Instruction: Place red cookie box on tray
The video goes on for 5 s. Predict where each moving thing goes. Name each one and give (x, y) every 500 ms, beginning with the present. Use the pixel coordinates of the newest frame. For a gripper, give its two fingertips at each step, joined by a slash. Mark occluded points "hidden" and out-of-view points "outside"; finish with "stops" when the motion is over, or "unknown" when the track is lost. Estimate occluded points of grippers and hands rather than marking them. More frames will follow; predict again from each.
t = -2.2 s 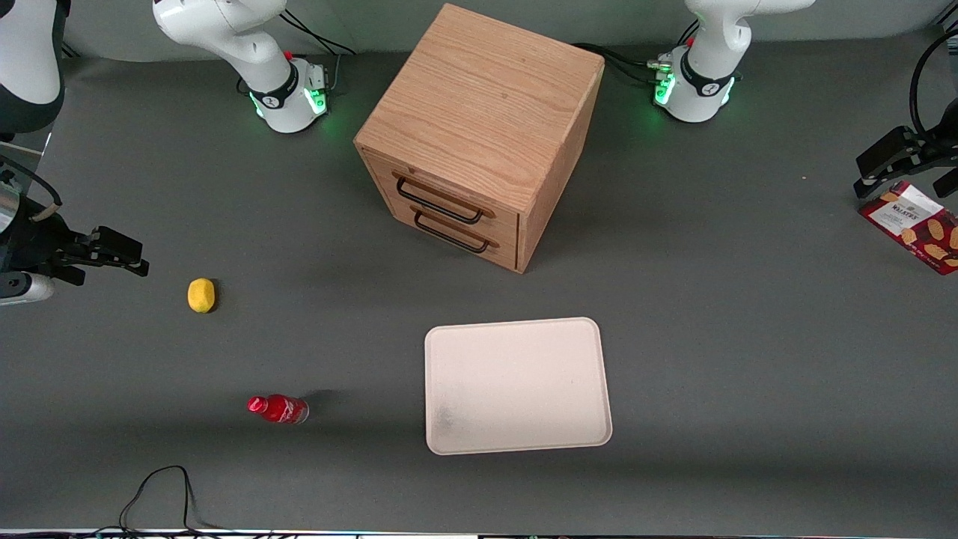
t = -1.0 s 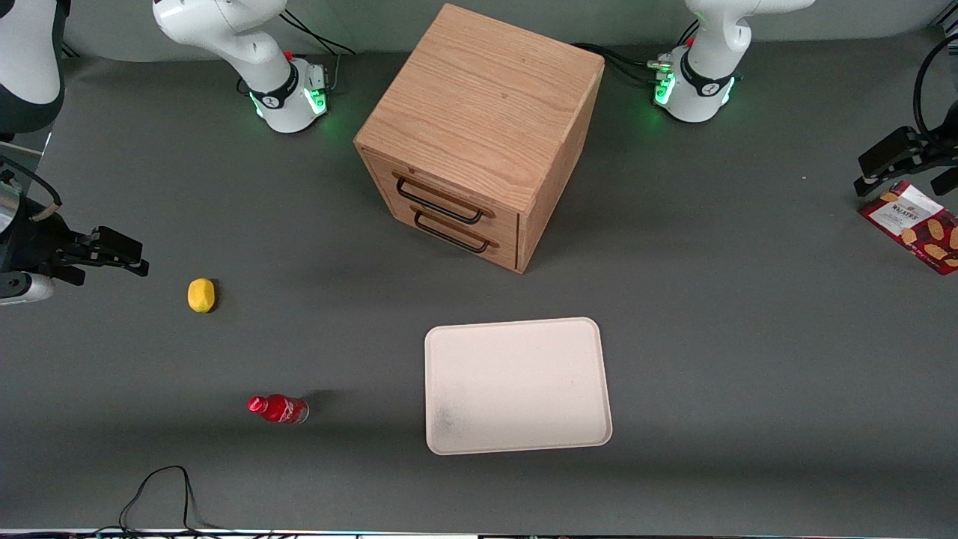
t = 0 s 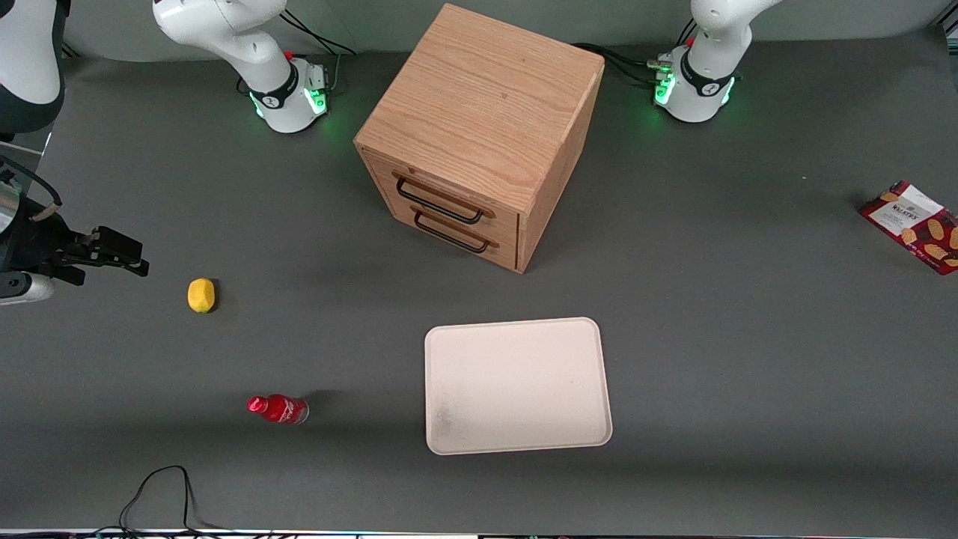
red cookie box: (919, 229) (919, 229) (919, 229) (919, 229) (919, 229) (919, 229) (919, 229) (917, 234) (935, 211) (955, 186) hidden
gripper: outside outside outside outside outside (957, 232)/outside (936, 243)/(946, 214) (925, 237)/(930, 224) (944, 227)/(945, 226) outside outside

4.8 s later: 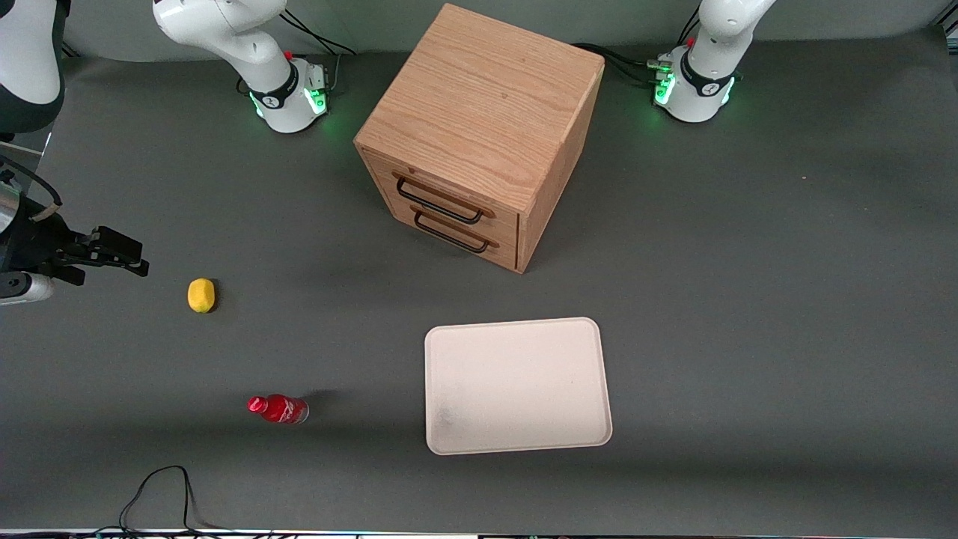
red cookie box: hidden hidden (919, 262) (801, 273) (674, 286) (622, 315) (606, 356) (598, 377) stops
gripper: outside outside (954, 254)/(956, 254) (792, 270)/(795, 270) (661, 285)/(664, 285) (621, 308)/(623, 308) (599, 361)/(601, 361) (599, 379)/(600, 379) (592, 378)/(594, 378) (581, 378)/(609, 376) (610, 331)/(663, 325)

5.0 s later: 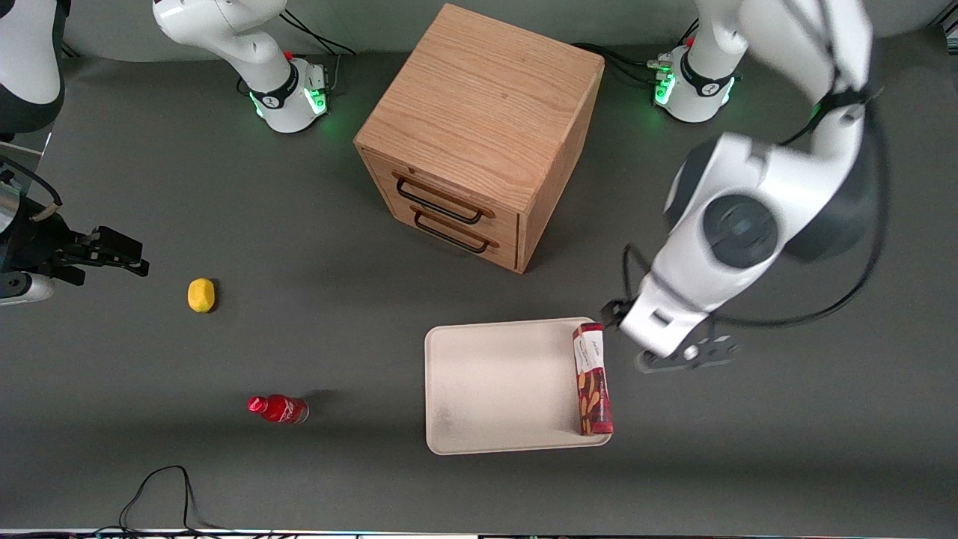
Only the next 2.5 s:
gripper: (619, 323)/(674, 315) (760, 229)/(827, 218) (887, 204)/outside (863, 242)/(931, 240) (856, 219)/(926, 217) (842, 213)/(911, 209)

